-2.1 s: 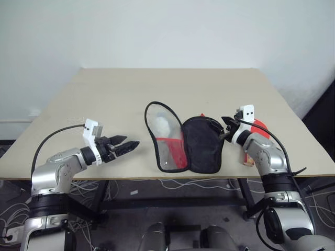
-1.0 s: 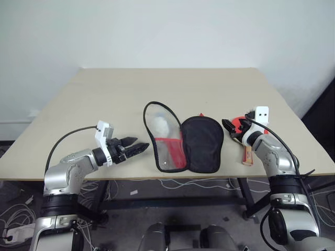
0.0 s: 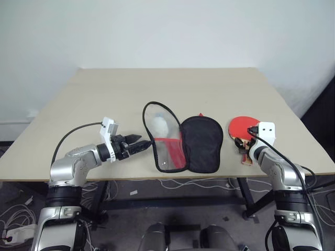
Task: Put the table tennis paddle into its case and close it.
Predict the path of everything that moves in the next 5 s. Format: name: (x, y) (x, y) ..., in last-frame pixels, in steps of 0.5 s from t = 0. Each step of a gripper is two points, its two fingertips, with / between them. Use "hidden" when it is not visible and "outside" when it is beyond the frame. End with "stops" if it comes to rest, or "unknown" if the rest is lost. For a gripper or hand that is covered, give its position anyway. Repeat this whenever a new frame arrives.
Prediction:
red table tennis paddle: (247, 135) (247, 135) (246, 135) (245, 135) (241, 134) (239, 133) (241, 124) (227, 123) (209, 131) (211, 134) (209, 134)
left gripper: (153, 141)/(142, 136) (153, 141)/(142, 135) (153, 139)/(142, 134) (153, 140)/(142, 134) (153, 140)/(142, 135) (153, 141)/(142, 135) (153, 141)/(142, 136) (154, 141)/(143, 136) (156, 141)/(145, 136) (157, 141)/(146, 136) (158, 140)/(150, 136)
right gripper: (236, 139)/(253, 137) (237, 141)/(254, 140) (238, 145)/(254, 144) (236, 146)/(251, 146) (238, 145)/(247, 145) (239, 145)/(248, 143) (239, 139)/(248, 138) (227, 139)/(235, 138) (210, 144)/(219, 143) stops

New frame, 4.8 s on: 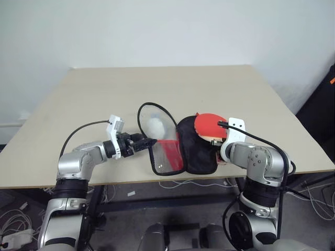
red table tennis paddle: (213, 133) (203, 134) (196, 134) (190, 133) (189, 133) (191, 135) stops
red and black paddle case: (181, 142) (176, 144) stops
left gripper: (158, 140)/(147, 135) (160, 139)/(155, 138) (161, 139)/(158, 139) (160, 139)/(158, 139) (160, 139)/(158, 139) (160, 139)/(158, 139) (159, 139)/(157, 139) (158, 139)/(156, 139) (157, 140)/(155, 140) (151, 143)/(149, 142) (146, 146)/(143, 145)
right gripper: (214, 146)/(222, 145) (204, 147)/(213, 145) (199, 146)/(207, 144) (193, 145)/(202, 143) (193, 146)/(201, 143) (194, 147)/(202, 145) (192, 148)/(201, 146) (188, 142)/(199, 140) (180, 119)/(191, 116) (185, 112)/(194, 110) (189, 105)/(197, 103)

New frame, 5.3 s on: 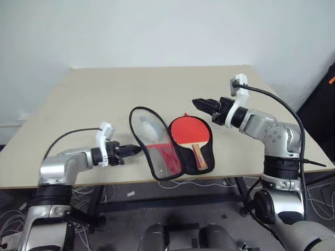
red and black paddle case: (175, 144) (182, 141) (192, 140) (193, 142) stops
blue and white plush keychain: (152, 130) (152, 130) (152, 130) (152, 130) (152, 130) (152, 130) (152, 130) (153, 130) (156, 131) (159, 132) (163, 135)
left gripper: (142, 149)/(140, 147) (165, 147)/(163, 146) (184, 143)/(182, 142) (184, 138)/(182, 137) (167, 132)/(165, 131) (153, 124)/(150, 123) (152, 119)/(147, 117) (151, 118)/(143, 116) (157, 123)/(146, 119) (163, 129)/(152, 125) (170, 136)/(160, 129)
right gripper: (192, 101)/(199, 99) (195, 87)/(200, 86) (195, 84)/(199, 83) (189, 107)/(194, 106) (189, 126)/(193, 125) (187, 134)/(190, 132) stops

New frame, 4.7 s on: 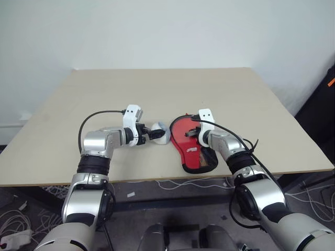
blue and white plush keychain: (160, 133) (165, 135) (161, 132) (158, 126) (158, 122) (159, 121) (158, 120) (157, 117) (160, 114) (162, 113) (158, 115)
left gripper: (165, 132)/(155, 127) (172, 139)/(162, 130) (164, 133)/(157, 128) (160, 127)/(155, 125) (160, 124)/(155, 122) (161, 122)/(156, 120) (160, 122)/(156, 119) (159, 118)/(155, 116) (162, 116)/(158, 114) (164, 115)/(159, 113) (163, 117)/(154, 113)
right gripper: (188, 133)/(192, 131) (189, 133)/(193, 131) (190, 133)/(194, 131) (190, 134)/(193, 132) (186, 134)/(190, 133) (182, 135)/(185, 134) (180, 135)/(184, 134) (181, 136)/(184, 134) (182, 137)/(185, 136) stops

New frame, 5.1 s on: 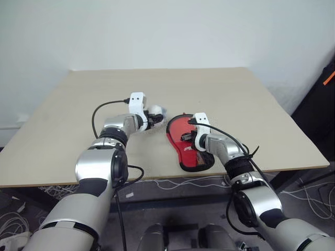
red table tennis paddle: (189, 138) (189, 138) (189, 138) (189, 138) (189, 138) (188, 138) (189, 138) (187, 146) (185, 152) stops
red and black paddle case: (190, 142) (190, 142) (190, 142) (190, 142) (190, 142) (189, 141) (189, 141) (188, 150) (186, 156) stops
blue and white plush keychain: (157, 116) (148, 117) (148, 117) (147, 118) (147, 118) (147, 118) (147, 118) (149, 120) (152, 122) stops
left gripper: (163, 117)/(153, 112) (152, 120)/(142, 114) (155, 129)/(148, 125) (159, 135)/(153, 133) (162, 138)/(158, 137) (165, 140)/(162, 139) (164, 139)/(162, 139) (164, 139)/(161, 139) (163, 139)/(160, 139) (162, 138)/(159, 137) (161, 137)/(158, 136)
right gripper: (184, 137)/(187, 135) (188, 136)/(192, 135) (195, 142)/(198, 139) (200, 144)/(203, 141) (199, 146)/(201, 144) (197, 147)/(199, 147) (197, 147)/(199, 147) (195, 158)/(196, 158) (194, 166)/(196, 166) (197, 165)/(199, 164) (200, 159)/(203, 158)

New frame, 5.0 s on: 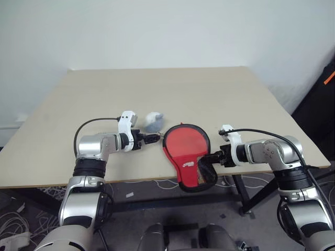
blue and white plush keychain: (154, 122) (151, 123) (152, 122) (152, 122) (152, 122) (153, 123) (153, 123) (151, 123) (150, 121) (153, 116) (161, 113)
left gripper: (161, 137)/(158, 136) (160, 138)/(158, 137) (160, 135)/(157, 134) (159, 133)/(154, 132) (157, 127)/(150, 125) (159, 121)/(148, 118) (163, 124)/(149, 120) (158, 127)/(147, 124) (154, 124)/(148, 122) (157, 119)/(151, 117) (163, 118)/(158, 116)
right gripper: (200, 159)/(203, 158) (198, 123)/(204, 121) (173, 131)/(177, 129) (173, 136)/(177, 134) (174, 140)/(177, 137) (174, 139)/(178, 137) (177, 138)/(180, 136) (181, 137)/(184, 135) (183, 137)/(187, 135) (182, 140)/(186, 137) (178, 142)/(182, 139)

